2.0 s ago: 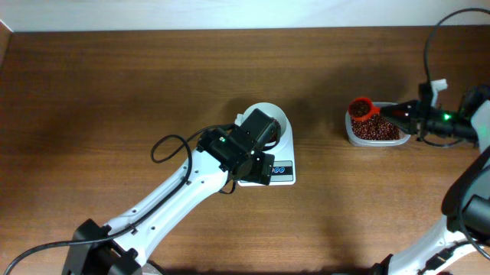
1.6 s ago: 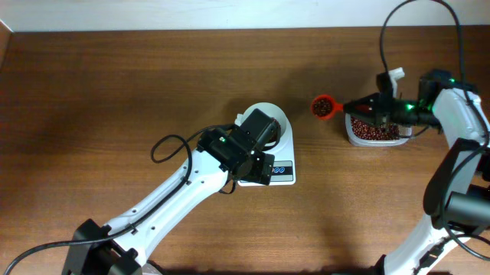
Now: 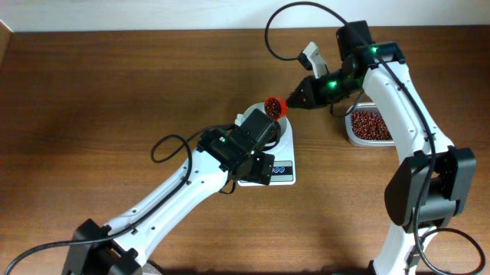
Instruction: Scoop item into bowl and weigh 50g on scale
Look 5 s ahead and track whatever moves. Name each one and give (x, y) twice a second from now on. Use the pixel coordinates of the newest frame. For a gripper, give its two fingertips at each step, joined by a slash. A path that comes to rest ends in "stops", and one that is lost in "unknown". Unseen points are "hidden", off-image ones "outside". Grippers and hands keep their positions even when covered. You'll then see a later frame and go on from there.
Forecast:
red measuring scoop: (279, 107) (278, 105) (278, 102) (276, 104) (274, 105) (271, 108) (271, 109) (273, 106) (292, 95) (350, 99) (352, 74)
robot's right gripper: (289, 103)/(289, 103) (287, 102)/(287, 102) (288, 100)/(288, 100) (288, 97)/(288, 97) (283, 101)/(283, 101) (281, 106)/(281, 106) (281, 108)/(281, 108) (280, 105)/(280, 105) (306, 87)/(306, 87) (359, 97)/(359, 97) (360, 72)/(360, 72)

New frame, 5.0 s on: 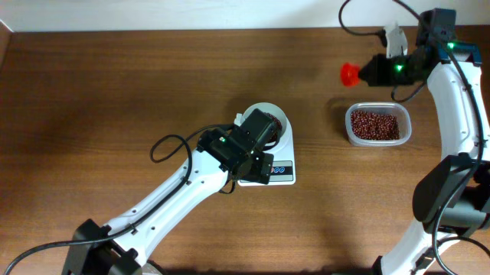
red measuring scoop: (352, 74) (301, 79) (274, 102) (269, 107) (270, 112) (269, 112) (271, 131) (265, 127) (264, 114) (305, 109) (347, 104)
robot's right gripper: (360, 72)/(360, 72) (314, 77)/(314, 77) (283, 103)/(283, 103) (279, 106)/(279, 106) (278, 110)/(278, 110) (277, 111)/(277, 111) (276, 127)/(276, 127) (270, 122)/(271, 122) (274, 112)/(275, 112) (288, 101)/(288, 101) (344, 91)/(344, 92)

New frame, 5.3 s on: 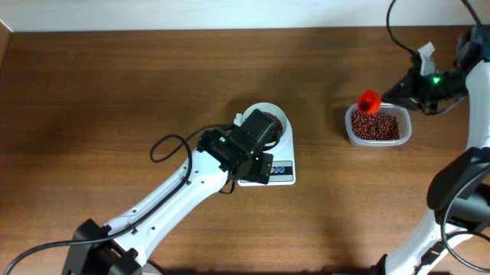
red measuring scoop: (371, 102) (394, 113) (366, 115) (327, 115) (290, 114) (268, 114) (271, 117) (270, 125) (272, 112) (314, 100) (357, 94)
robot's right gripper: (384, 99)/(384, 99) (395, 110)/(395, 110) (370, 105)/(370, 105) (315, 86)/(315, 85) (271, 105)/(272, 105) (270, 110)/(270, 110) (275, 115)/(275, 115) (269, 130)/(269, 130) (283, 109)/(283, 109) (316, 96)/(316, 96) (383, 94)/(383, 94)

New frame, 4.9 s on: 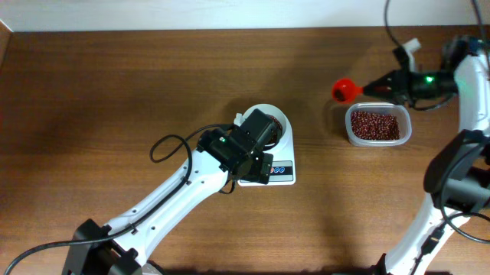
red measuring scoop: (348, 91) (387, 107) (393, 121) (394, 117) (390, 112) (341, 101) (261, 111) (265, 112) stops
robot's right gripper: (367, 91)/(367, 91) (403, 111)/(403, 111) (398, 117)/(398, 117) (395, 111)/(396, 111) (393, 109)/(394, 109) (345, 92)/(345, 92) (272, 108)/(272, 108) (273, 111)/(274, 111) (277, 110)/(277, 110) (273, 114)/(273, 114) (273, 121)/(273, 121)

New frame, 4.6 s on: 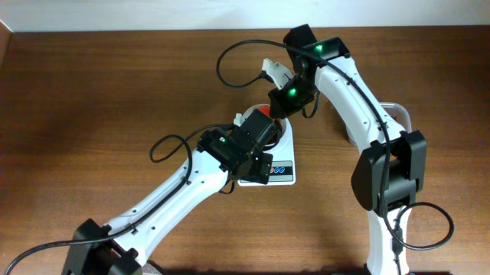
robot's right gripper: (272, 115)/(272, 115) (272, 123)/(272, 123) (276, 117)/(276, 117) (282, 111)/(282, 111) (277, 116)/(277, 115) (276, 118)/(276, 118) (266, 118)/(266, 118) (277, 114)/(278, 114) (267, 125)/(267, 125) (279, 114)/(279, 114) (282, 113)/(283, 113)

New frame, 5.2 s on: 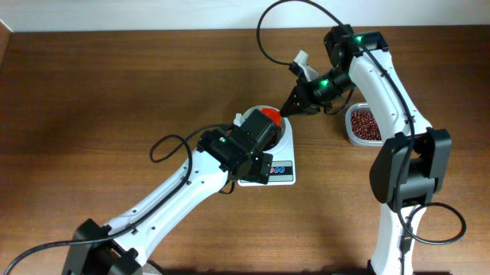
red measuring scoop: (272, 117) (298, 105) (381, 106) (389, 121) (398, 108) (382, 104) (309, 92) (274, 111) (268, 116) (266, 121) (263, 125)
robot's right gripper: (283, 114)/(283, 114) (316, 99)/(316, 99) (393, 104)/(393, 104) (389, 114)/(389, 114) (394, 101)/(394, 101) (394, 100)/(394, 100) (305, 90)/(305, 90) (272, 111)/(272, 111) (272, 113)/(273, 113) (272, 125)/(273, 125) (263, 126)/(264, 126)

